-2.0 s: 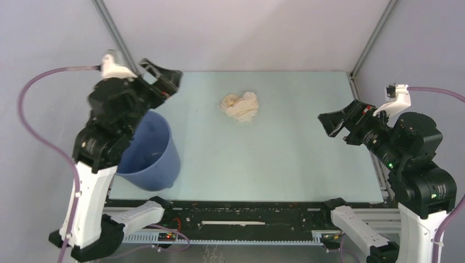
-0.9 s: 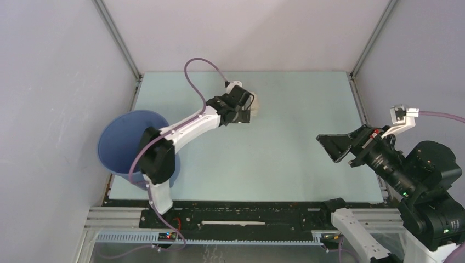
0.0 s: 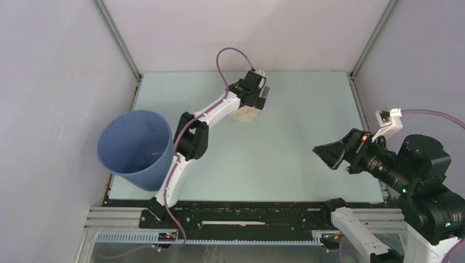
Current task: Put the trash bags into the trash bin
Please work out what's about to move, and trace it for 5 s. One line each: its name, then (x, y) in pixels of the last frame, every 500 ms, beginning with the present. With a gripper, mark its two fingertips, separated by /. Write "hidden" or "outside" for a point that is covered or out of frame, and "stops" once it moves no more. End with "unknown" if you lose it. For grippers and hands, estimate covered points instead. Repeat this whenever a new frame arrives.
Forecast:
translucent white trash bag with yellow rim: (242, 107) (242, 109) (253, 119) (261, 120) (265, 115) (282, 120) (280, 126) (272, 132) (269, 137) (267, 142) (266, 142)
robot's left gripper: (244, 99)/(260, 105) (252, 106)/(253, 106) (259, 110)/(259, 110) (269, 102)/(269, 102) (271, 100)/(273, 96) (248, 107)/(266, 113) (253, 129)/(256, 131) (234, 145)/(234, 145) (230, 155)/(230, 155) stops
robot's right gripper: (315, 146)/(332, 147) (312, 148)/(328, 152) (293, 128)/(307, 132) (266, 122)/(278, 126) (276, 109)/(276, 109) (292, 112)/(292, 112) (283, 118)/(283, 118) (293, 119)/(302, 129) (317, 123)/(323, 137) (318, 122)/(322, 138) (313, 124)/(315, 133)

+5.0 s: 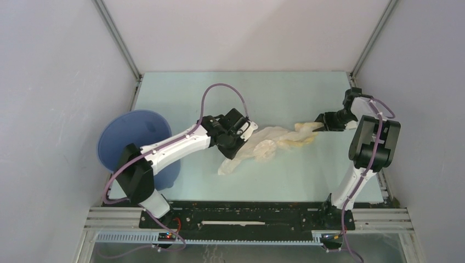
translucent white trash bag with yellow rim: (266, 142) (288, 126) (284, 115) (274, 123) (263, 131) (266, 137) (269, 135) (262, 138) (257, 145) (252, 148) (251, 145)
robot's left gripper: (233, 156)/(233, 157) (227, 145)/(240, 157) (214, 121)/(233, 128) (225, 130)/(241, 125) (248, 156)/(256, 145) (251, 153)/(253, 146) (246, 126)/(246, 126) (245, 128)/(245, 128) (246, 134)/(246, 134) (243, 131)/(243, 131) (244, 120)/(244, 120)
robot's right gripper: (313, 126)/(314, 131) (306, 75)/(306, 75) (265, 77)/(265, 77) (261, 132)/(261, 132) (263, 127)/(263, 127) (268, 134)/(268, 134) (276, 148)/(284, 149) (286, 144)/(302, 147) (274, 139)/(283, 143) (271, 145)/(279, 150) (265, 138)/(267, 143)

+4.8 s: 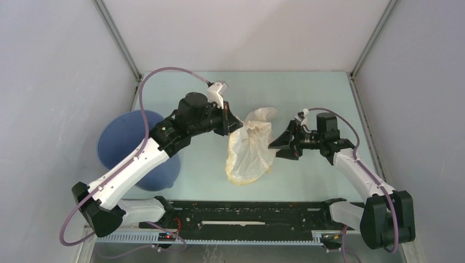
translucent white trash bag with yellow rim: (251, 148) (251, 140) (253, 70) (259, 127) (259, 138) (259, 149) (258, 151) (255, 148) (246, 141) (235, 135) (231, 130)
robot's left gripper: (242, 124)/(242, 124) (237, 115)/(237, 115) (218, 55)/(218, 55) (215, 142)/(215, 142) (211, 135)/(225, 136) (216, 129)/(236, 133) (226, 138)/(242, 146) (236, 144)/(239, 146) (227, 119)/(227, 119) (230, 101)/(230, 101) (238, 100)/(238, 100)
robot's right gripper: (268, 146)/(274, 154) (269, 137)/(269, 137) (282, 47)/(282, 47) (285, 151)/(285, 151) (286, 139)/(286, 139) (280, 144)/(280, 144) (280, 148)/(280, 148) (279, 151)/(279, 151) (291, 145)/(291, 145) (270, 150)/(281, 145) (257, 142)/(265, 140)

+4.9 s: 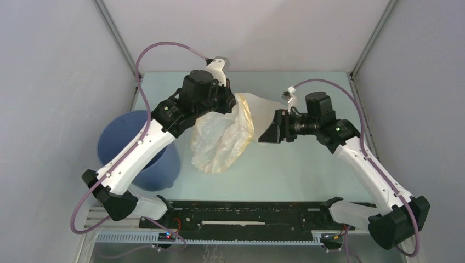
translucent white trash bag with yellow rim: (230, 130) (240, 131) (243, 120) (253, 124) (263, 129) (268, 132) (266, 130) (255, 100) (252, 100) (252, 135) (254, 139)
robot's left gripper: (237, 100)/(237, 100) (249, 100)/(249, 100) (249, 88)/(249, 88) (238, 91)/(246, 84) (223, 119)/(237, 113) (228, 131)/(240, 123) (233, 133)/(233, 133) (217, 45)/(217, 45) (211, 136)/(211, 136) (222, 120)/(222, 120) (246, 123)/(246, 123)
robot's right gripper: (259, 140)/(267, 138) (251, 139)/(261, 137) (244, 134)/(255, 131) (255, 124)/(255, 124) (278, 120)/(278, 120) (283, 122)/(283, 122) (283, 129)/(283, 129) (280, 53)/(280, 53) (278, 146)/(278, 146) (268, 147)/(268, 147) (263, 142)/(264, 142)

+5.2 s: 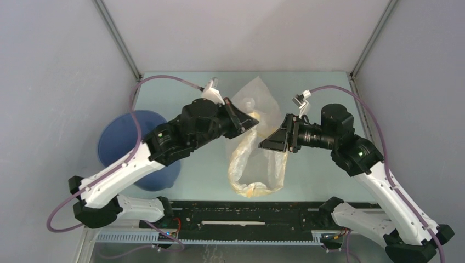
translucent white trash bag with yellow rim: (256, 141) (264, 148) (272, 143) (280, 142) (300, 143) (311, 152) (320, 158) (324, 155) (331, 155) (348, 142) (247, 109)
blue plastic trash bin: (139, 150) (139, 150) (139, 150) (139, 150) (139, 150) (139, 150) (142, 152) (211, 132) (232, 135) stops
robot's left gripper: (257, 120)/(257, 120) (279, 117)/(279, 117) (291, 118)/(291, 118) (271, 121)/(288, 115) (170, 131)/(190, 124) (165, 137)/(188, 133) (173, 139)/(173, 139) (229, 120)/(230, 120) (262, 131)/(271, 134) (237, 110)/(257, 111) (168, 135)/(178, 128)
robot's right gripper: (259, 145)/(265, 145) (265, 136)/(278, 136) (268, 132)/(282, 132) (281, 133)/(281, 133) (300, 130)/(300, 130) (317, 141)/(317, 141) (333, 141)/(333, 141) (342, 138)/(342, 138) (354, 138)/(354, 138) (379, 117)/(379, 117) (273, 55)/(273, 55)

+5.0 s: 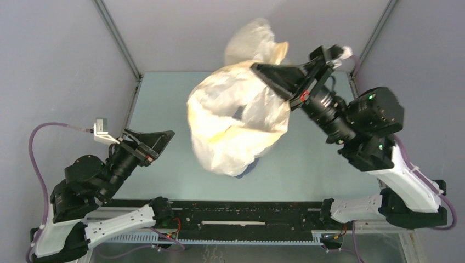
translucent white trash bag with yellow rim: (238, 106) (248, 98) (248, 107) (253, 106) (250, 102) (251, 110) (251, 126) (254, 124) (252, 126) (249, 129) (250, 132)
robot's left gripper: (165, 137)/(174, 130) (163, 141)/(172, 133) (158, 127)/(167, 123) (234, 143)/(250, 146) (219, 123)/(238, 118) (212, 140)/(229, 138) (188, 130)/(204, 121) (229, 111)/(233, 109) (235, 137)/(246, 134) (193, 102)/(209, 96) (201, 88)/(220, 79)
robot's right gripper: (256, 64)/(256, 64) (302, 59)/(302, 59) (293, 77)/(293, 77) (290, 78)/(290, 78) (286, 94)/(286, 94) (287, 102)/(287, 102) (275, 128)/(275, 128) (278, 126)/(278, 126) (257, 110)/(257, 110) (268, 123)/(268, 123) (265, 127)/(265, 127)

